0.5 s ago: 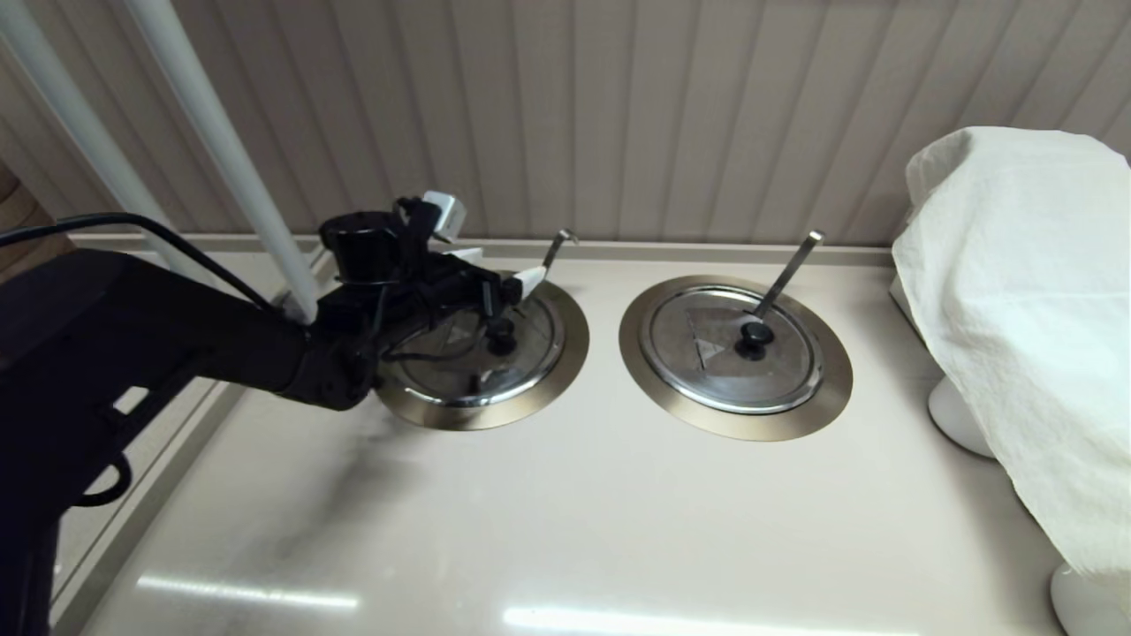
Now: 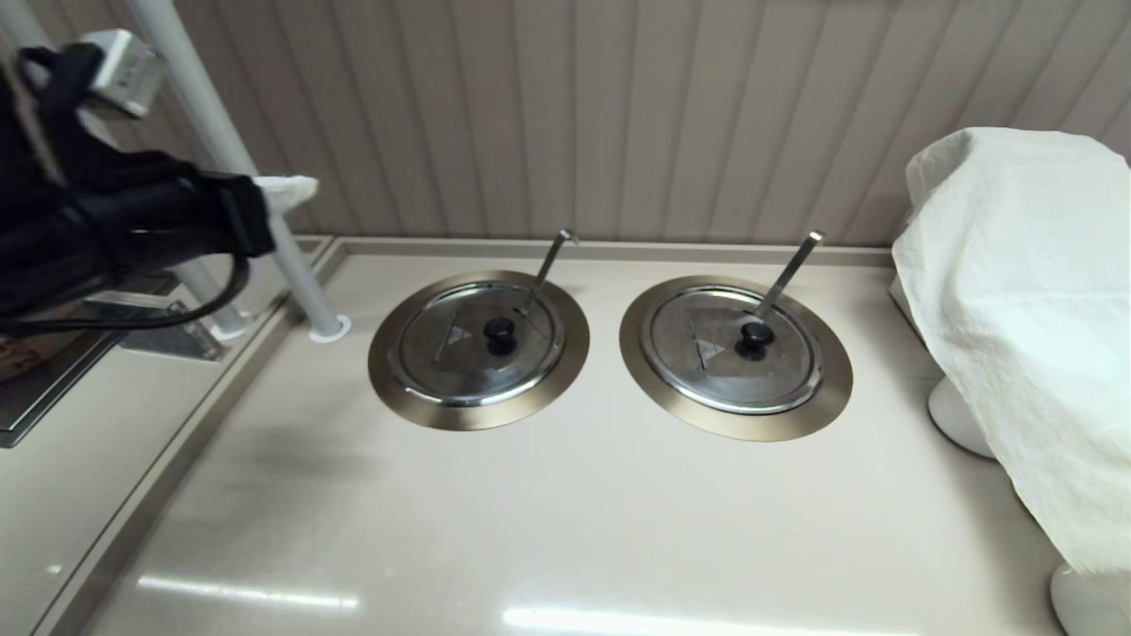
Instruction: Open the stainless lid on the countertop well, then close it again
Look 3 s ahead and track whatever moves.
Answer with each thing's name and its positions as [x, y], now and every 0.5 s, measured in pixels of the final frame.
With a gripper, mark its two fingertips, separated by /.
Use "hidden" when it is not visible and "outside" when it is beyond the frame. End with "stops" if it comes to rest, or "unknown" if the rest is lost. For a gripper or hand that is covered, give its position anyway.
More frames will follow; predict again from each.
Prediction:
robot's left gripper: [300, 181]/[321, 184] outside outside outside outside stops

